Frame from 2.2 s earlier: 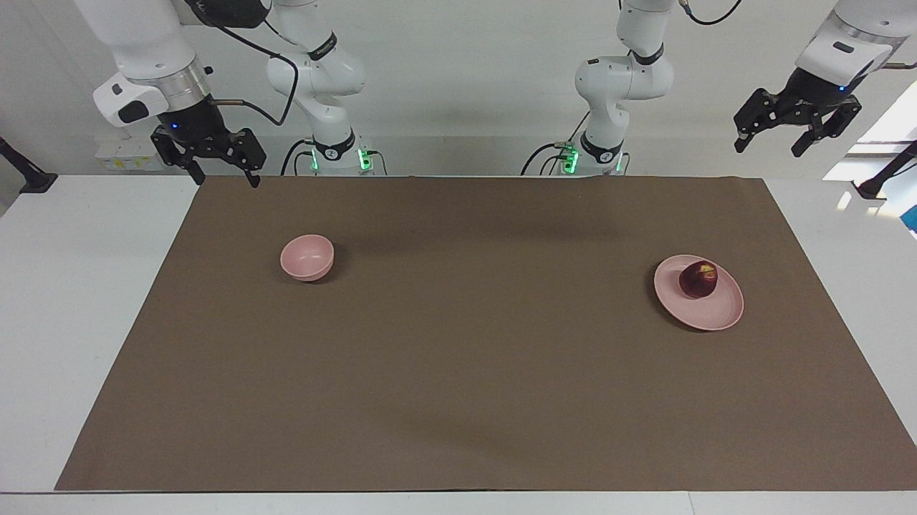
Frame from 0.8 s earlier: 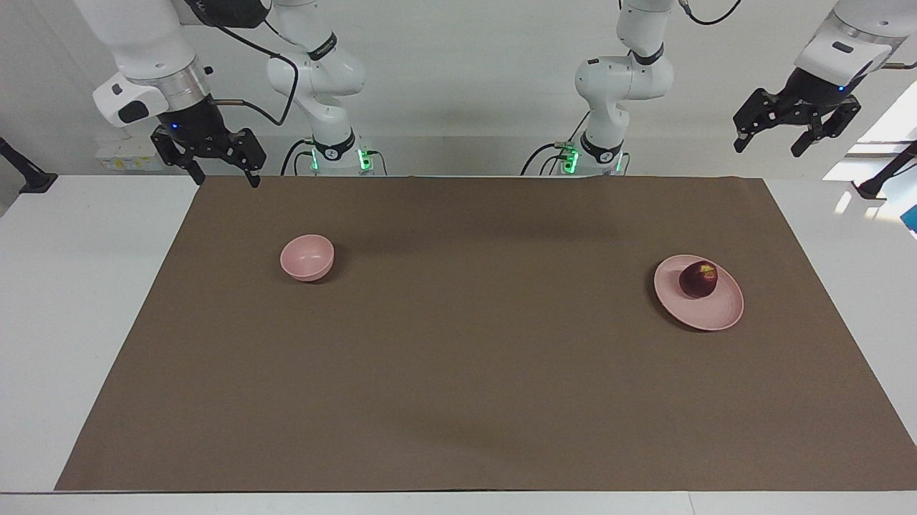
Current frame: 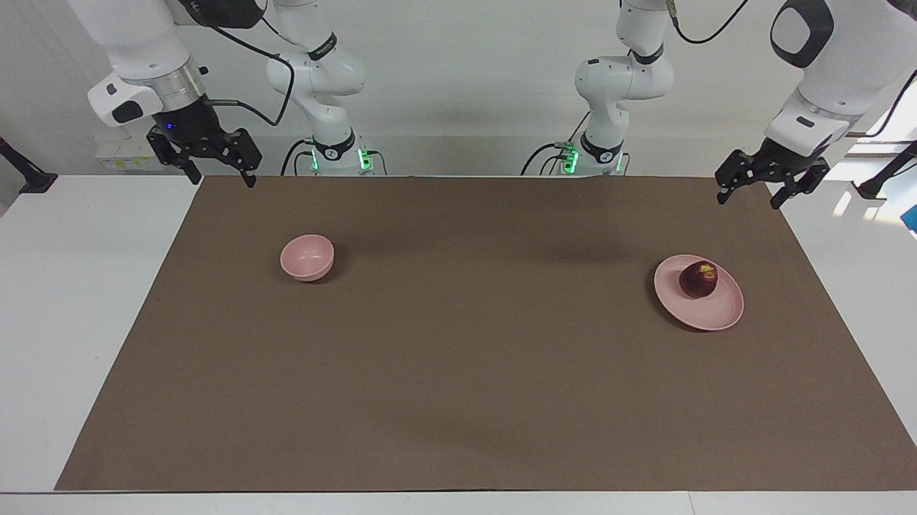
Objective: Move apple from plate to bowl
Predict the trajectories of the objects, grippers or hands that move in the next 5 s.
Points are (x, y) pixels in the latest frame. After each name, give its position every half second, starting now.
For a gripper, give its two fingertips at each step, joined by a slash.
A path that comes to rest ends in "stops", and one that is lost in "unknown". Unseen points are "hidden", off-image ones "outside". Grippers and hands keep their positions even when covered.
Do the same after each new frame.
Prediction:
dark red apple: (698, 279) (698, 279) (698, 279) (699, 279) (703, 274) (686, 267) (626, 262) (579, 255) (550, 254) (543, 255) (539, 254)
robot's left gripper: (723, 201)/(773, 205) (698, 244)/(743, 248) (698, 262)/(740, 266) (685, 280)/(724, 283) (691, 282)/(718, 284) (677, 265)/(703, 267) (610, 259)/(632, 267) (571, 251)/(592, 261) (535, 252)/(556, 261) (532, 252)/(553, 261) (522, 249)/(543, 258)
robot's right gripper: (199, 181)/(249, 184) (207, 177)/(257, 179) (224, 173)/(272, 175) (260, 183)/(304, 188) (315, 204)/(354, 214) (379, 218)/(410, 234) (429, 233)/(454, 254) (479, 240)/(503, 261) (513, 245)/(531, 270) (513, 245)/(531, 271) (521, 242)/(538, 269)

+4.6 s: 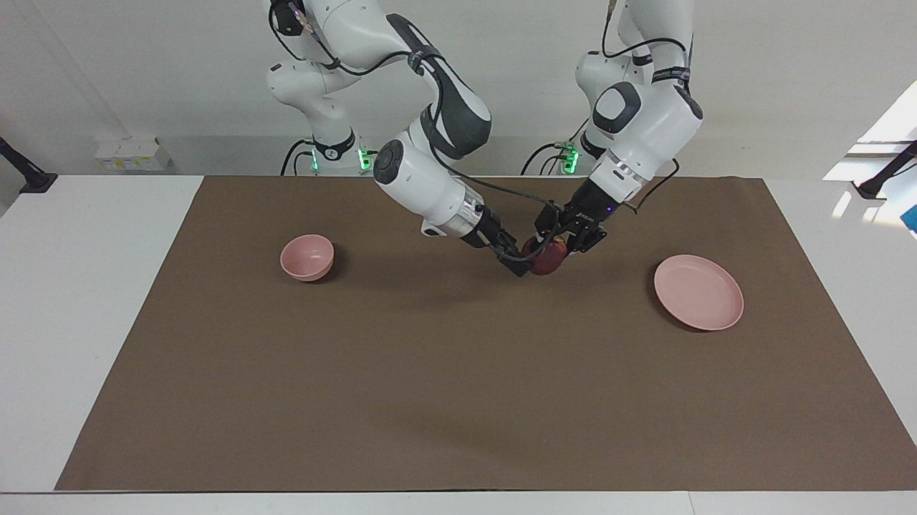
dark red apple: (543, 255) (538, 253) (537, 253) (521, 256) (456, 256) (381, 258) (316, 265) (305, 259) stops
robot's left gripper: (530, 252)/(552, 261) (522, 249)/(544, 258) (524, 250)/(545, 259) (536, 228)/(569, 243) (633, 225)/(678, 233) (717, 189)/(771, 196) (731, 183)/(787, 189) (733, 179)/(787, 184) stops
robot's right gripper: (515, 244)/(532, 271) (524, 243)/(540, 267) (526, 244)/(540, 266) (499, 248)/(514, 269) (443, 245)/(467, 257) (367, 257)/(400, 263) (288, 272)/(322, 270) (294, 261)/(323, 258) (289, 255)/(325, 252) (257, 252)/(301, 250) (219, 222)/(267, 225)

